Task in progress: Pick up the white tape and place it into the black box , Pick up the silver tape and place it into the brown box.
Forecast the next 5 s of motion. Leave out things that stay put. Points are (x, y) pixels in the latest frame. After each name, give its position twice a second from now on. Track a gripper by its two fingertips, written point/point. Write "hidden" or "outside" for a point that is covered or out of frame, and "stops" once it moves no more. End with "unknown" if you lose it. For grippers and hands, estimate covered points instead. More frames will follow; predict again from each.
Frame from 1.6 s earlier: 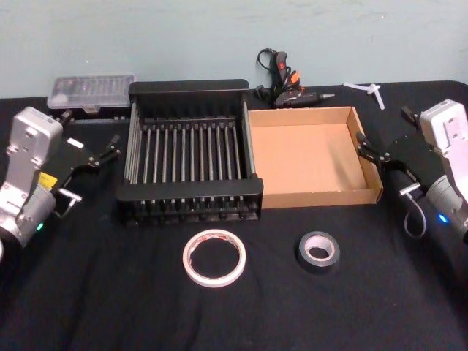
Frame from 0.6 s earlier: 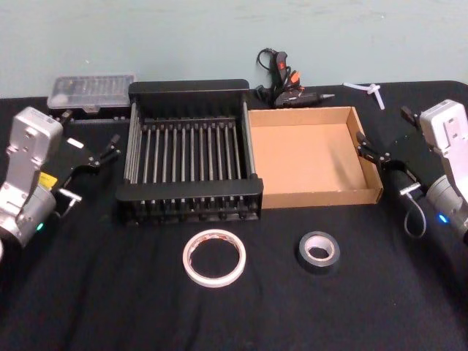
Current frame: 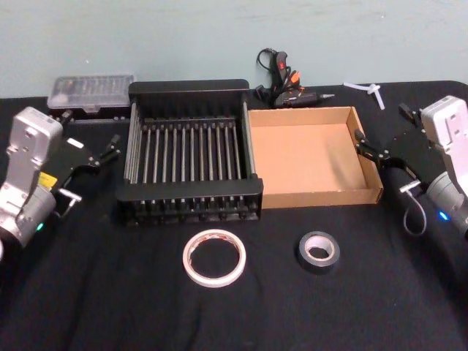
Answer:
robot's right gripper: (362, 130)/(404, 108) (354, 138)/(395, 118) (339, 163)/(378, 142) (328, 205)/(365, 183) (322, 231)/(357, 209) (324, 241)/(358, 219) (322, 244)/(356, 223) (322, 243)/(356, 221) (320, 244)/(354, 222) (321, 243)/(353, 223) (328, 238)/(346, 227)

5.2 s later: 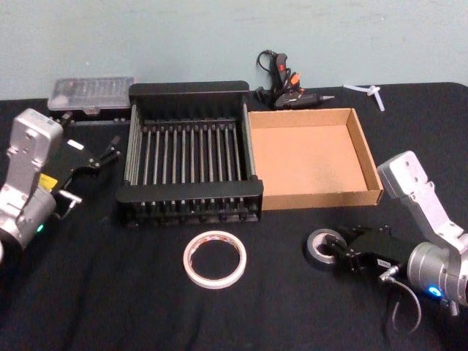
silver tape roll: (326, 249) (327, 238) (329, 226) (335, 190) (337, 148) (324, 128) (316, 134) (310, 144) (308, 156) stops
robot's right gripper: (332, 236)/(343, 229) (335, 235)/(342, 231) (337, 217)/(344, 212) (346, 179)/(353, 175) (349, 132)/(356, 128) (333, 115)/(339, 111) (322, 124)/(328, 120) (316, 135)/(322, 132) (314, 136)/(324, 130) (306, 140)/(331, 126) (302, 142)/(335, 123)

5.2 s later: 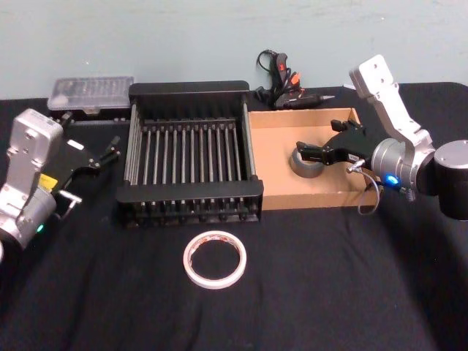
robot's right gripper: (302, 142)/(335, 123) (304, 133)/(338, 114) (307, 147)/(341, 126) (306, 187)/(339, 163) (284, 198)/(314, 170) (265, 221)/(292, 192) (244, 234)/(269, 203) (232, 242)/(257, 209) (223, 247)/(247, 213) stops

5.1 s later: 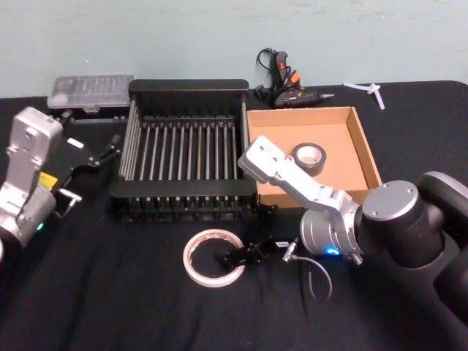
white tape roll: (214, 258) (214, 258) (214, 258) (214, 258) (214, 258) (214, 258) (213, 262) (216, 267) (216, 262) (213, 250) (213, 231)
robot's right gripper: (222, 251)/(245, 216) (220, 256)/(243, 221) (219, 259)/(242, 224) (217, 258)/(240, 223) (218, 257)/(241, 222) (219, 254)/(239, 225) (225, 245)/(234, 232) (230, 241)/(232, 237) (228, 240)/(231, 236) (226, 227)/(228, 223) (225, 205)/(228, 201)

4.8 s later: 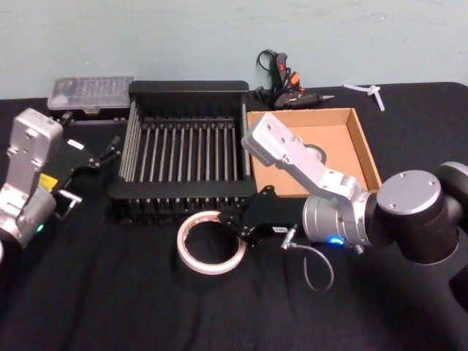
white tape roll: (211, 243) (215, 212) (219, 181) (219, 159) (212, 150) (205, 141) (206, 143) (213, 158) (214, 162) stops
robot's right gripper: (225, 212)/(228, 208) (228, 191)/(231, 187) (237, 151)/(240, 147) (238, 128)/(240, 124) (230, 112)/(233, 109) (220, 117)/(223, 114) (221, 120)/(223, 117) (215, 124)/(226, 112) (208, 131)/(231, 106) (205, 133)/(234, 103) (221, 115)/(253, 86)

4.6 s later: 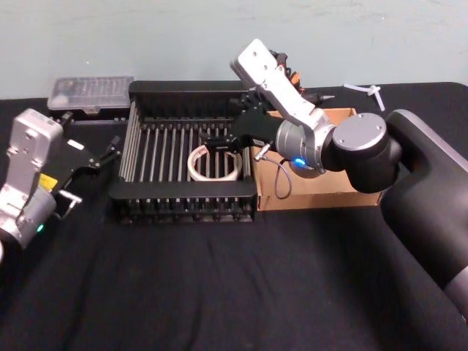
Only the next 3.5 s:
robot's right gripper: (205, 131)/(234, 101) (231, 112)/(264, 82) (286, 109)/(325, 82) (309, 126)/(349, 100) (315, 140)/(355, 114) stops

